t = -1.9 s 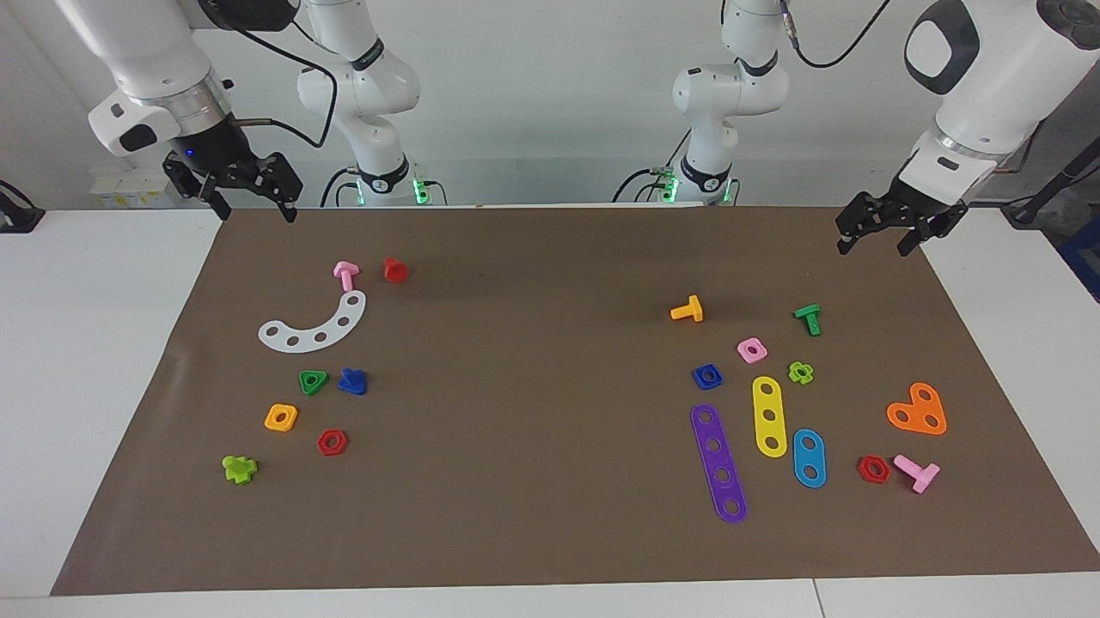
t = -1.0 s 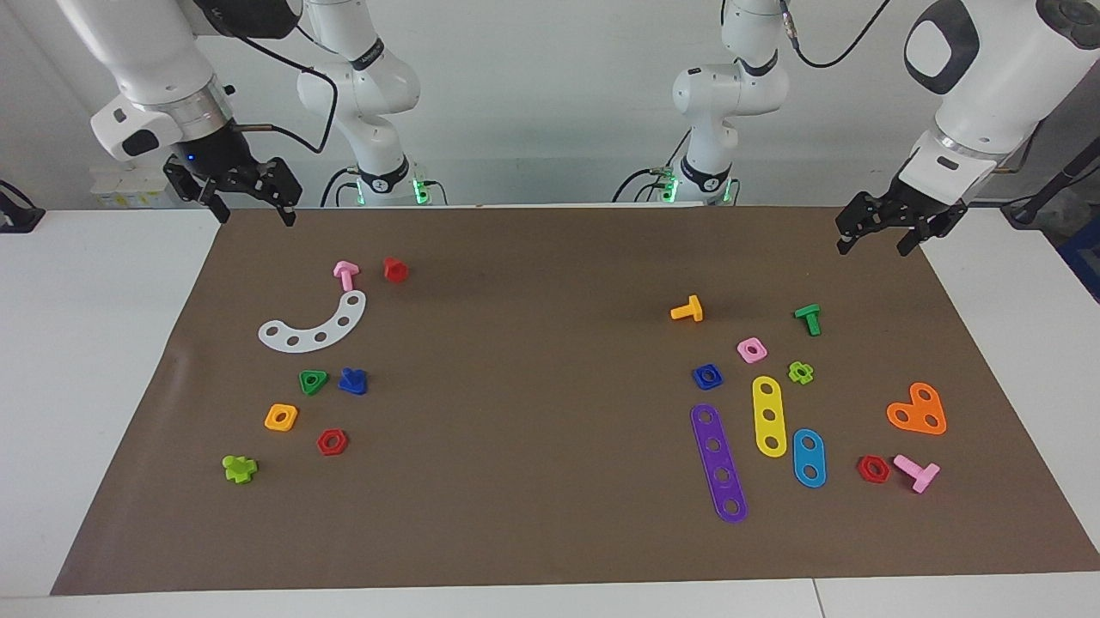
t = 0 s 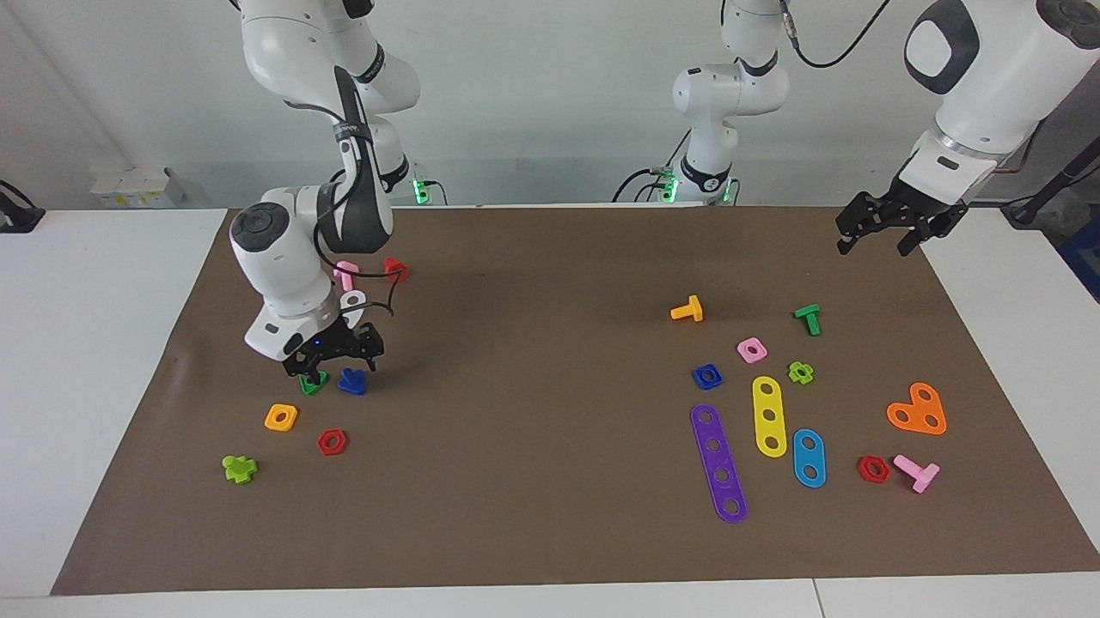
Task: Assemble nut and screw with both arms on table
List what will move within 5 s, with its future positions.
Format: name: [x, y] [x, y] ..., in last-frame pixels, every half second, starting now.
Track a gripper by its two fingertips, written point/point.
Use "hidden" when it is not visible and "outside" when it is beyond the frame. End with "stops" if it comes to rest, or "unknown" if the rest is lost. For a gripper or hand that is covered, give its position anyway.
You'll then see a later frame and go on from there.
blue triangle-head screw: [352, 381] [352, 381] [352, 381] [352, 381] [351, 381] [407, 370] [501, 357] [554, 356] [564, 360] stops
robot's left gripper: [848, 249]/[904, 250] [848, 249]/[904, 250] [848, 249]/[904, 250] [849, 249]/[905, 250] [849, 250]/[906, 250] [849, 249]/[906, 250] [834, 259]/[891, 260] [787, 321]/[842, 325] [754, 353]/[801, 348] [722, 383]/[758, 372] [705, 385]/[739, 373]
robot's right gripper: [325, 382]/[374, 368] [340, 379]/[362, 372] [340, 382]/[362, 375] [341, 382]/[361, 376] [346, 380]/[356, 377] [373, 371]/[385, 369] [510, 352]/[520, 352] [556, 353]/[566, 353] [560, 356]/[570, 356] [558, 362]/[568, 361] [538, 363]/[578, 363]

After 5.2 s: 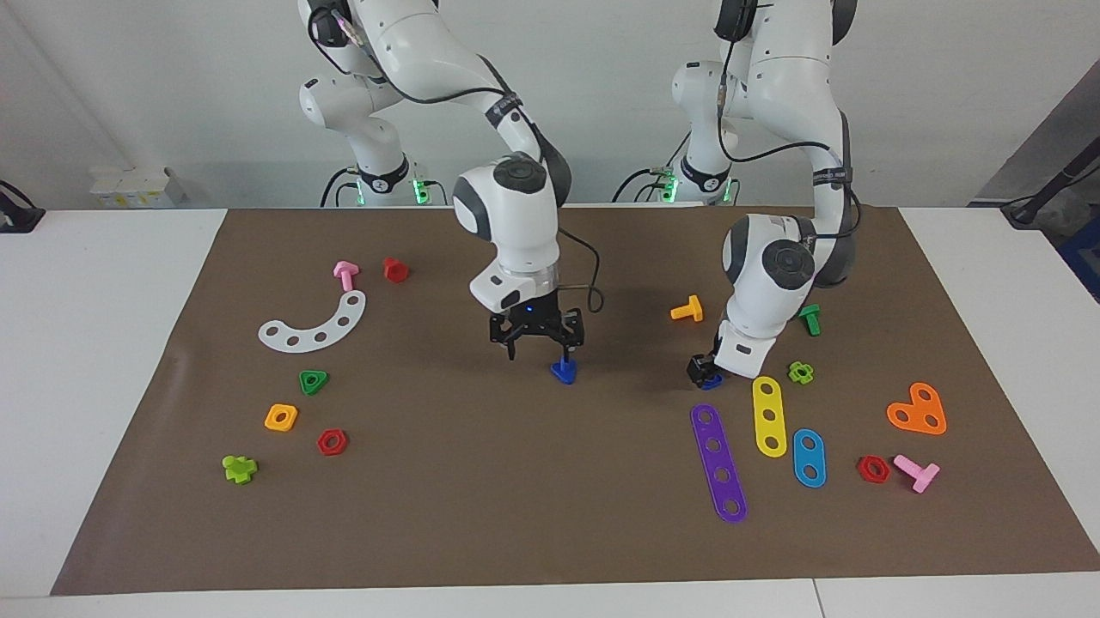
blue square nut: [706, 376] [706, 376] [706, 376] [706, 376] [705, 376] [686, 378] [668, 380] [612, 368] [568, 355] stops
robot's left gripper: [701, 384]/[734, 372] [694, 380]/[725, 369] [695, 379]/[722, 369] [694, 378]/[719, 369] [694, 377]/[714, 370] [695, 378]/[715, 371] [653, 381]/[676, 376] [566, 360]/[590, 360] [555, 353]/[579, 353] stops
robot's right gripper: [512, 357]/[562, 360] [356, 332]/[413, 339] [255, 268]/[314, 274] [207, 214]/[270, 219] [212, 212]/[276, 218] [227, 213]/[291, 216] [232, 214]/[296, 217] stops

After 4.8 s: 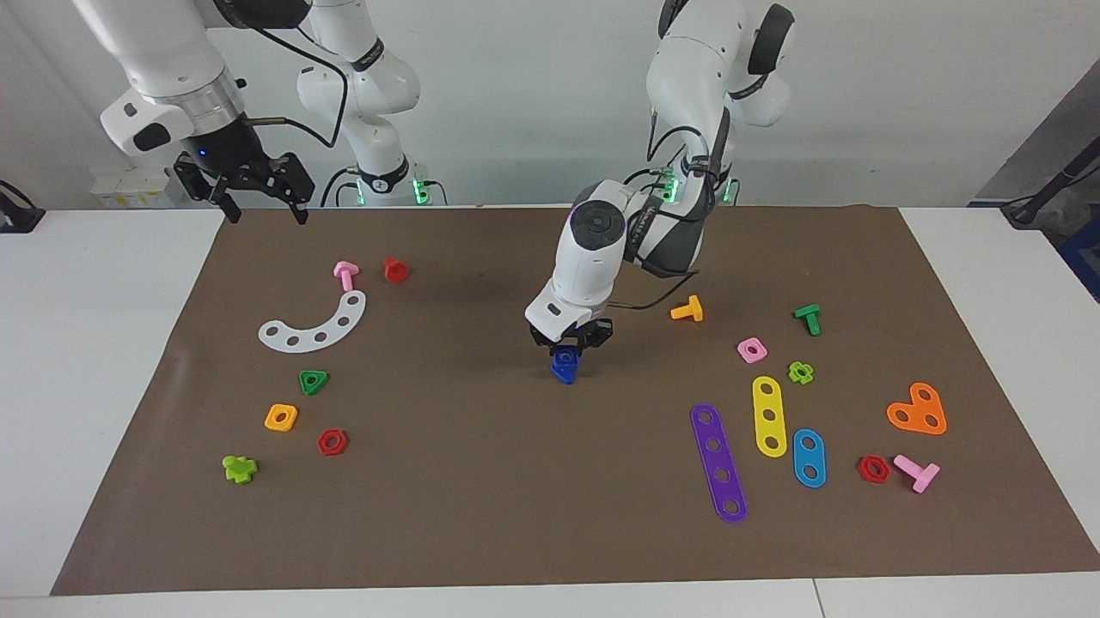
robot's left gripper: [553, 353]/[576, 353] [552, 352]/[575, 352] [554, 353]/[577, 353] [553, 354]/[576, 355] [545, 357]/[589, 358] [590, 379]/[638, 376] [743, 408]/[791, 410] [828, 360]/[878, 366] [830, 295]/[882, 300] [841, 258]/[896, 259] [840, 244]/[900, 244]

